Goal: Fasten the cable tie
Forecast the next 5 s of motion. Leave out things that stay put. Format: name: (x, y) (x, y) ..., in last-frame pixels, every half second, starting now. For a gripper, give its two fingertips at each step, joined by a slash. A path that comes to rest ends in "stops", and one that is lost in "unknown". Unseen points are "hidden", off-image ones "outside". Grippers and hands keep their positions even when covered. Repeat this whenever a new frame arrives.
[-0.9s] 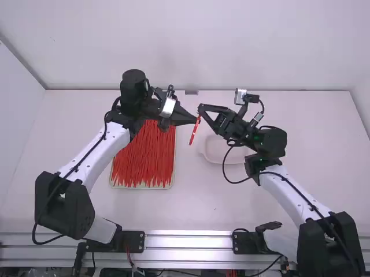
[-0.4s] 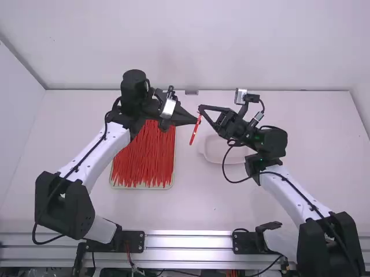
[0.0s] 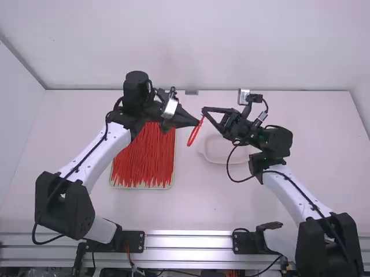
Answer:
red cable tie: (195, 132) (195, 132) (199, 128) (211, 121) (230, 111) (232, 106) (230, 108) (227, 111) (225, 122) (229, 128) (234, 138)
robot's left gripper: (201, 123)/(201, 123) (200, 126)/(200, 126) (200, 127)/(200, 127) (200, 128)/(200, 128) (200, 129)/(200, 129) (200, 129)/(200, 129) (192, 103)/(190, 125) (170, 94)/(177, 104) (154, 110)/(162, 116) (154, 114)/(163, 122) (150, 115)/(162, 121)
robot's right gripper: (204, 109)/(204, 109) (210, 108)/(210, 108) (219, 105)/(219, 105) (238, 99)/(238, 99) (263, 93)/(263, 93) (252, 91)/(252, 91) (250, 92)/(250, 92) (248, 94)/(248, 94) (243, 103)/(243, 103) (245, 108)/(245, 108) (246, 119)/(246, 119)

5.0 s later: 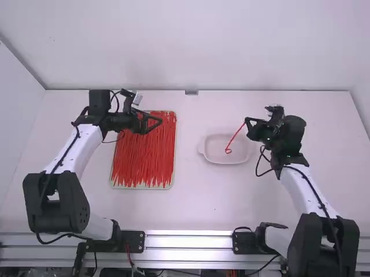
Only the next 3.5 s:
robot's left gripper: (150, 115)/(162, 121) (150, 116)/(162, 121) (149, 115)/(162, 121) (141, 115)/(157, 120) (118, 119)/(140, 120) (117, 118)/(139, 119) (114, 119)/(133, 121) (108, 126)/(118, 126)
robot's right gripper: (246, 119)/(246, 119) (238, 123)/(240, 124) (229, 122)/(251, 126) (233, 125)/(256, 128) (236, 133)/(261, 134) (241, 131)/(264, 134) (257, 141)/(275, 142) (257, 162)/(265, 162)

